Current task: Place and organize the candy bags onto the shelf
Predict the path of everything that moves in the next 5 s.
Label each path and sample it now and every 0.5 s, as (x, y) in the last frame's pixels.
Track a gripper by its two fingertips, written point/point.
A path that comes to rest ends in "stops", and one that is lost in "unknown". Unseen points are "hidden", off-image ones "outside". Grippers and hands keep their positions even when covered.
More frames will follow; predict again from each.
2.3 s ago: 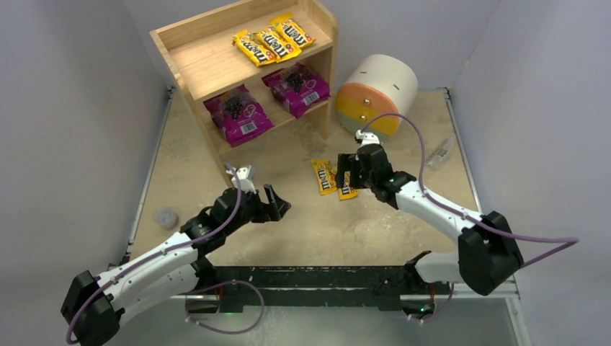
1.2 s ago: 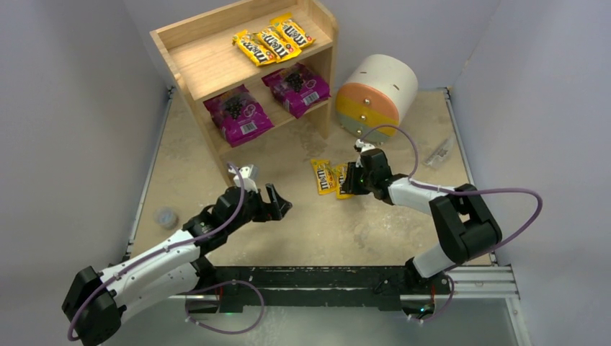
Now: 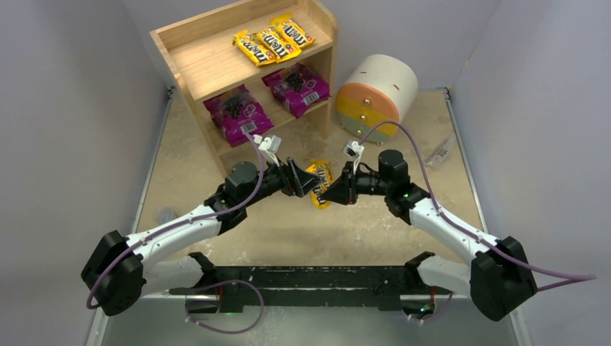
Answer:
yellow M&M's candy bag: (319, 187) (319, 187) (317, 184) (310, 173) (307, 158) (307, 155) (292, 146) (295, 154) (301, 160) (298, 152) (278, 105)
robot's left gripper: (309, 173)/(323, 178) (311, 174)/(320, 178) (312, 176)/(315, 177) (302, 159)/(305, 160) (298, 147)/(301, 148) (294, 145)/(297, 144) (279, 137)/(282, 135) (284, 148)/(287, 145) (289, 151)/(292, 148) (276, 155)/(290, 142) (207, 166)/(229, 152)
robot's right gripper: (321, 195)/(322, 193) (320, 194)/(321, 192) (320, 196)/(323, 190) (319, 181)/(328, 177) (321, 163)/(320, 161) (317, 161)/(320, 154) (308, 179)/(323, 148) (309, 178)/(321, 150) (308, 172)/(314, 154) (306, 162)/(307, 158) (293, 112)/(294, 108)

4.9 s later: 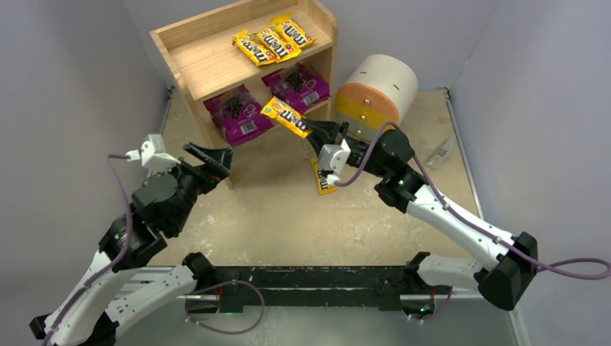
yellow M&M's candy bag: (286, 117) (241, 55) (236, 63) stops
robot's left gripper: (213, 162)/(234, 148) (211, 180)/(237, 169) (202, 183)/(228, 171) (201, 186)/(228, 174) (201, 187)/(227, 175) (202, 187)/(228, 176) (203, 188)/(229, 176) (205, 188)/(232, 177) (217, 187)/(245, 178) (237, 186)/(265, 182) (243, 188)/(271, 184)
robot's right gripper: (298, 125)/(300, 121) (252, 66)/(253, 62) (234, 65)/(237, 59) (233, 72)/(235, 66) (234, 74)/(235, 69) (237, 76)/(239, 68) (238, 83)/(246, 53) (252, 108)/(262, 72) (300, 117)/(333, 99) (320, 171)/(346, 167) (317, 179)/(339, 176)

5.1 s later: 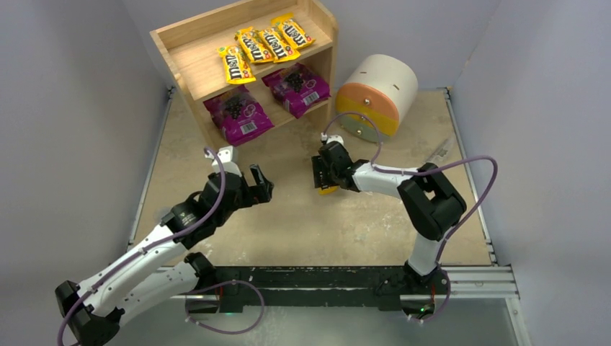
yellow M&M's candy bag: (325, 176) (322, 173) (312, 173) (298, 173) (296, 173) (292, 166) (286, 154) (294, 160) (296, 162) (297, 160) (264, 129)
robot's left gripper: (243, 188)/(271, 184) (245, 188)/(273, 183) (266, 178)/(292, 171) (282, 169)/(299, 162) (292, 166)/(296, 165) (291, 161)/(295, 160) (277, 148)/(280, 145) (287, 154)/(289, 152) (290, 155)/(292, 153) (272, 161)/(287, 148) (231, 173)/(256, 164)
robot's right gripper: (318, 180)/(337, 177) (320, 177)/(330, 175) (307, 176)/(316, 171) (295, 178)/(303, 172) (292, 178)/(301, 171) (299, 185)/(315, 161) (300, 188)/(313, 161) (295, 178)/(305, 156) (298, 170)/(301, 164) (301, 166)/(302, 163) (293, 124)/(296, 119)

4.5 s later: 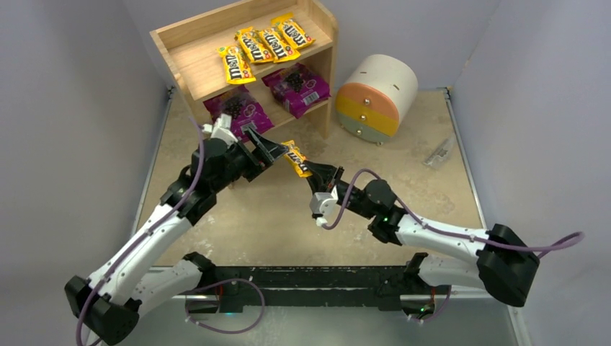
yellow M&M's candy bag: (297, 160) (264, 129) (231, 97) (200, 68) (197, 64) (202, 74) (204, 77) stops
robot's left gripper: (271, 161)/(286, 148) (231, 173)/(255, 165) (219, 182)/(245, 173) (213, 186)/(239, 177) (211, 188)/(238, 178) (211, 188)/(237, 178) (211, 188)/(237, 179) (210, 189)/(237, 179) (213, 188)/(240, 179) (220, 189)/(248, 179) (218, 193)/(245, 182)
robot's right gripper: (301, 166)/(302, 162) (293, 123)/(295, 118) (238, 88)/(239, 83) (208, 76)/(209, 71) (201, 70)/(203, 64) (202, 80)/(204, 62) (208, 91)/(210, 64) (212, 107)/(211, 79) (250, 135)/(257, 96) (315, 155)/(344, 142) (352, 159)/(380, 163)

